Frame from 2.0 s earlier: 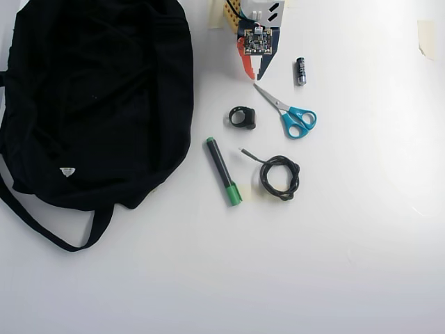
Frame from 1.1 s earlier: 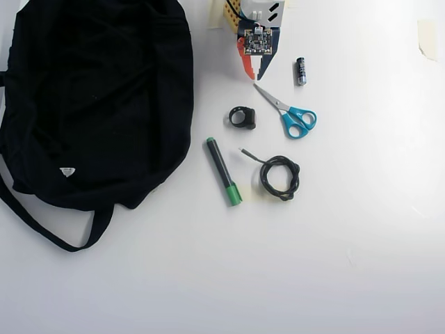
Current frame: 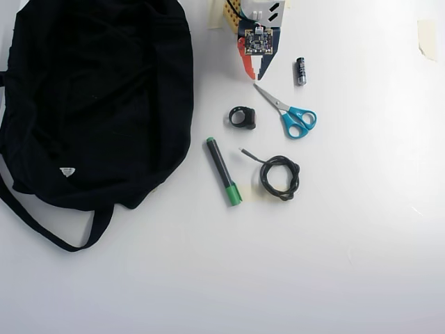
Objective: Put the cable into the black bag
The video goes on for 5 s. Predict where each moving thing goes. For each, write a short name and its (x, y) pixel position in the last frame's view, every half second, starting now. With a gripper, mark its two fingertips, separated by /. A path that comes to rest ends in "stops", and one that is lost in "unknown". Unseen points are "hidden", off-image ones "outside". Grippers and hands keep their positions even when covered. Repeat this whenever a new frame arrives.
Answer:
gripper: (259, 78)/(259, 78) (259, 79)/(259, 79) (269, 88)/(269, 88) (294, 119)/(294, 119) (289, 181)/(289, 181) (283, 203)/(283, 203) (277, 203)/(277, 203) (279, 202)/(278, 202) (286, 160)/(286, 160) (281, 126)/(280, 126) (289, 124)/(289, 124)

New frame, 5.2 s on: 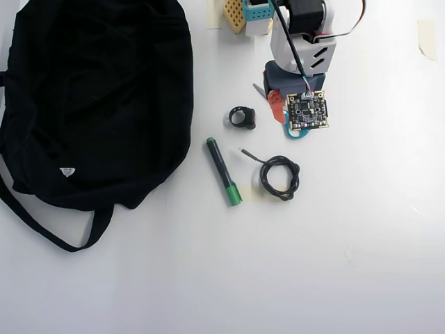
gripper: (289, 128)/(289, 128) (288, 136)/(276, 145) (287, 151)/(271, 163) (282, 166)/(267, 179) (281, 172)/(267, 184) (281, 177)/(267, 189) (283, 176)/(269, 188) (282, 175)/(268, 187) (280, 175)/(266, 187) (278, 178)/(264, 189) (275, 178)/(266, 185)

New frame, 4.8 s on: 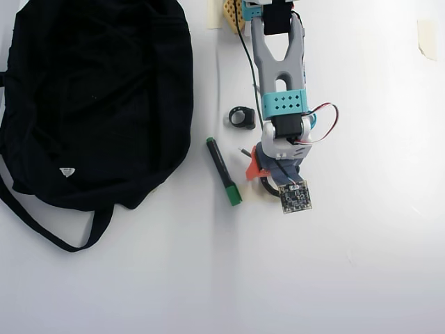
coiled black cable: (277, 176) (283, 174) (284, 173) (284, 170) (286, 164) (282, 153) (266, 134) (225, 101) (150, 76) (105, 61) (104, 62)
gripper: (278, 178)/(264, 189) (275, 178)/(272, 180) (275, 178)/(274, 178) (277, 178)/(276, 178) (279, 167)/(278, 167) (272, 163)/(272, 163) (257, 130)/(256, 130) (212, 97)/(212, 97) (106, 53)/(106, 53) (99, 54)/(89, 44) (188, 92)/(162, 88)

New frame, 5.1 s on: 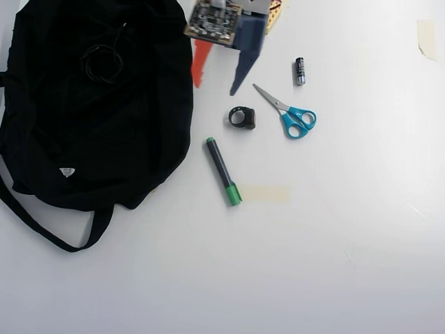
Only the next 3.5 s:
gripper: (231, 103)/(211, 105) (273, 87)/(272, 87) (270, 82)/(270, 82) (268, 84)/(268, 84) (264, 88)/(264, 88) (262, 78)/(262, 78) stops

